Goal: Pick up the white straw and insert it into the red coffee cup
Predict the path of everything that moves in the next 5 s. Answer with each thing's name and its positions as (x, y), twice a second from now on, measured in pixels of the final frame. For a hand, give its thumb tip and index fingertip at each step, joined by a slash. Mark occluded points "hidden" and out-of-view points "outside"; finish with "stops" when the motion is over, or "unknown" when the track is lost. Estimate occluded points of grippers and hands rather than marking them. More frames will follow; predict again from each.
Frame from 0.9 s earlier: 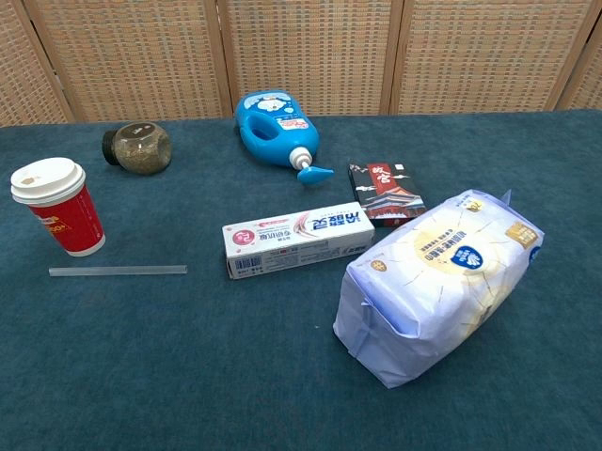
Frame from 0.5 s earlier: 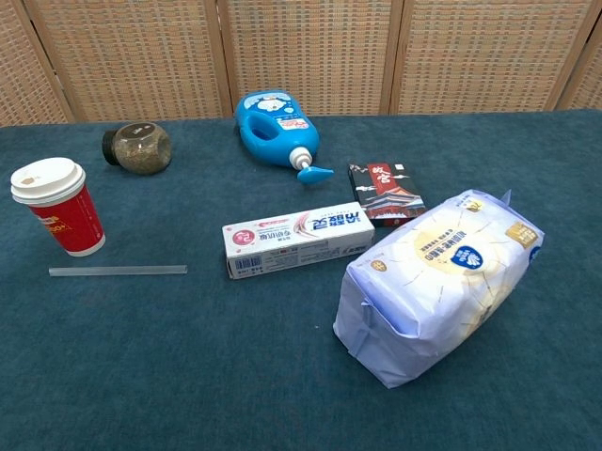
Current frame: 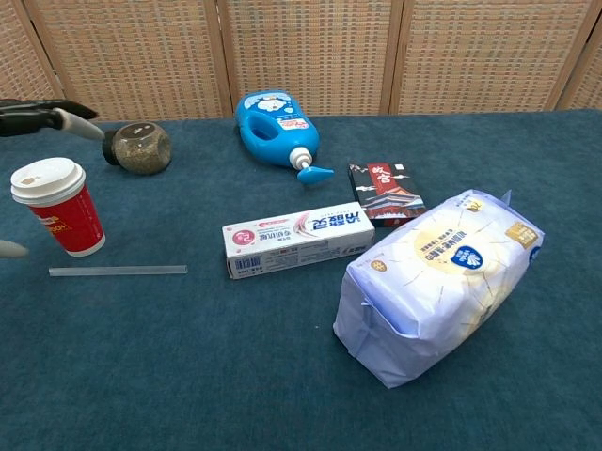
translucent white straw: (119, 271) (119, 271) (119, 271) (119, 271) (119, 270) (119, 267) (121, 260) (139, 242) (143, 189) (84, 115) (0, 80)
five-fingered robot hand: (26, 252)/(102, 137) (104, 256)/(141, 207) (142, 269)/(161, 245) (157, 272)/(171, 254) (167, 274)/(178, 259) (169, 274)/(178, 263) (173, 269)/(179, 262) (190, 245)/(197, 241) (177, 169)/(186, 164) (153, 106)/(165, 100) outside

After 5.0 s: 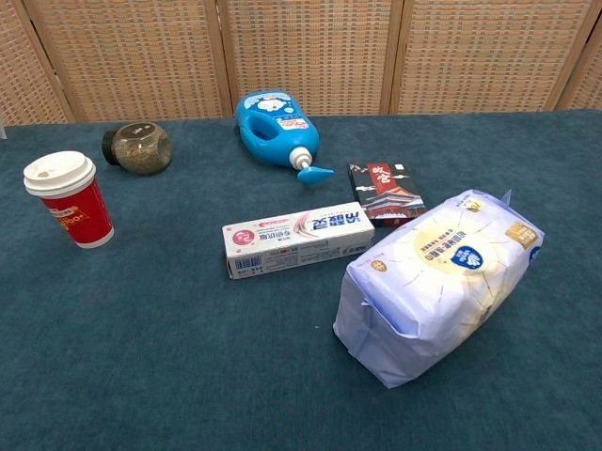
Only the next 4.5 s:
translucent white straw: (0, 80) (12, 92) (16, 100) (23, 101) (25, 109) (28, 129) (36, 156) (43, 173) (45, 180) (44, 180)
five-fingered robot hand: outside (0, 23)/(1, 14) (0, 32)/(5, 22) (6, 35)/(15, 27) (6, 46)/(18, 38) (9, 68)/(20, 61) (16, 100)/(28, 90) (19, 123)/(44, 104) outside outside

